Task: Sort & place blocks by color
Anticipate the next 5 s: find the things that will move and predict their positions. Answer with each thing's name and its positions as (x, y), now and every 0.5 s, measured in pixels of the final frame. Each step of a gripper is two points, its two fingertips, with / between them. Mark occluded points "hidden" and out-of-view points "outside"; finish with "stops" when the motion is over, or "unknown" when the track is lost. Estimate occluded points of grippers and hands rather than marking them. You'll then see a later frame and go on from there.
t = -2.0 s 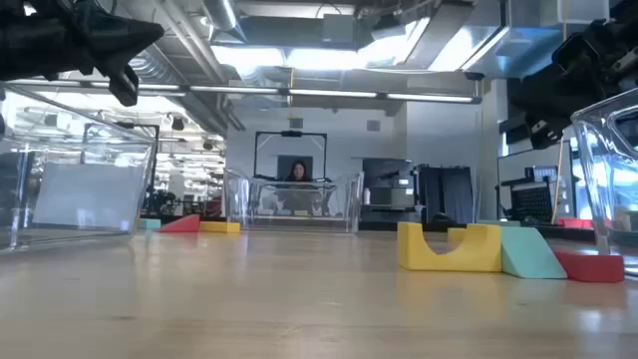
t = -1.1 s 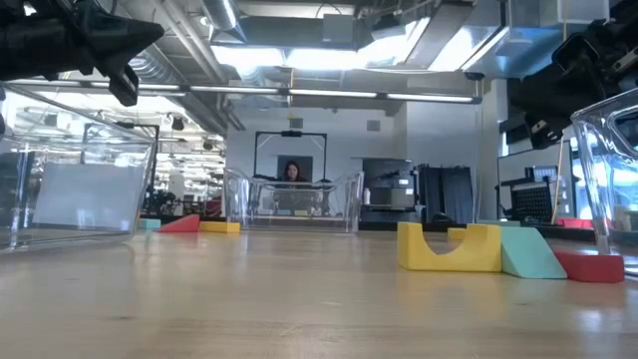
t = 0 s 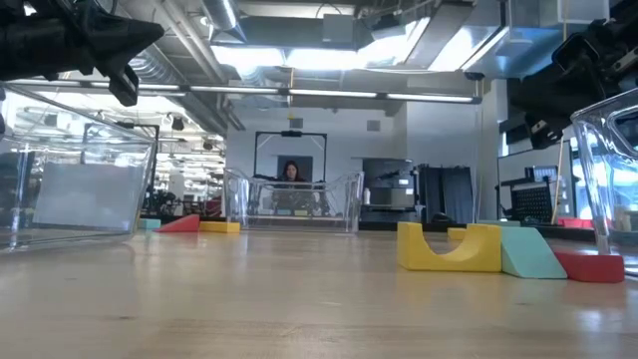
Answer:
robot's right gripper: (511, 101)/(509, 103) (511, 101)/(509, 103) (511, 101)/(509, 102) (511, 101)/(509, 102) (511, 101)/(509, 102) (511, 101)/(509, 103) (511, 101)/(509, 102) outside (463, 4)/(463, 9) (480, 151)/(499, 156) (496, 212)/(506, 210)

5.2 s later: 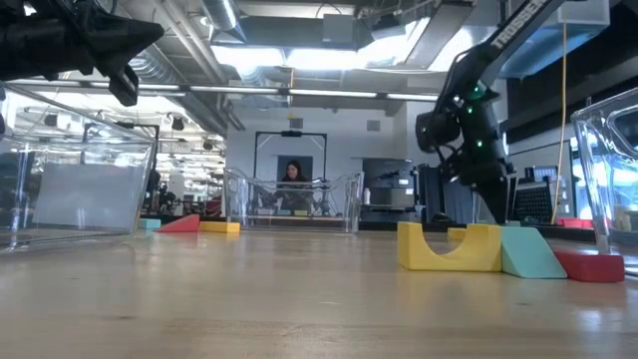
teal rectangular block: (498, 228) (498, 228) (480, 196) (416, 101) (385, 44) (377, 21) (376, 13) (373, 8) (371, 4) hidden hidden
robot's left gripper: (163, 32)/(163, 32) (163, 32)/(163, 32) (163, 32)/(163, 32) (163, 32)/(163, 32) (163, 32)/(163, 32) (163, 32)/(163, 32) (166, 35)/(166, 35) (173, 35)/(172, 32) (229, 14)/outside outside outside
robot's right gripper: (502, 225)/(507, 220) (503, 237)/(507, 232) (494, 208)/(498, 208) (400, 95)/(405, 107) (369, 26)/(372, 46) (370, 11)/(371, 33) outside/(367, 22) outside/(365, 19) outside/(362, 11) outside/(361, 4) outside

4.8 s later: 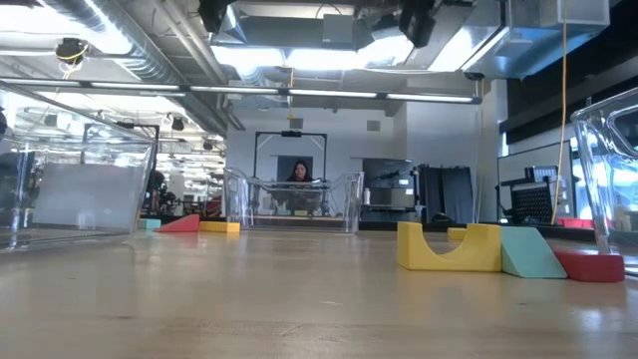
robot's left gripper: outside outside outside outside outside outside outside outside outside (245, 28)/(254, 9) (171, 137)/(163, 136)
robot's right gripper: outside outside outside outside outside outside outside/(378, 22) outside outside outside outside/(360, 6)

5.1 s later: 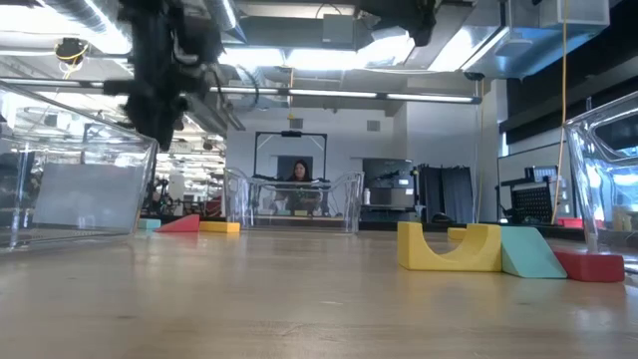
flat teal block: (145, 224) (145, 224) (145, 224) (145, 223) (145, 220) (172, 157) (194, 88) (246, 31) (271, 2) (271, 1) hidden
robot's left gripper: (163, 153)/(150, 153) (157, 202)/(136, 205) (155, 219)/(134, 222) (151, 225)/(134, 227) (150, 217)/(140, 219) (197, 145)/(194, 148) (208, 69)/(212, 67) outside outside outside outside

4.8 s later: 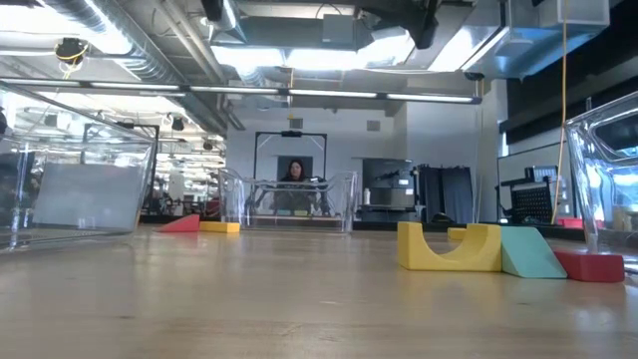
robot's right gripper: outside/(361, 7) outside/(336, 30) outside/(325, 32) outside/(326, 14) (394, 0)/(392, 19) outside outside outside outside outside outside

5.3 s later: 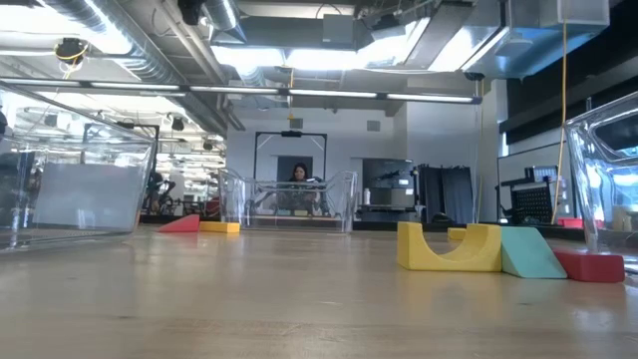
robot's right gripper: outside outside outside outside outside outside/(515, 34) outside/(466, 44) (427, 74)/(454, 103) (490, 193)/(498, 188) (502, 240)/(500, 235) (498, 246)/(499, 241)

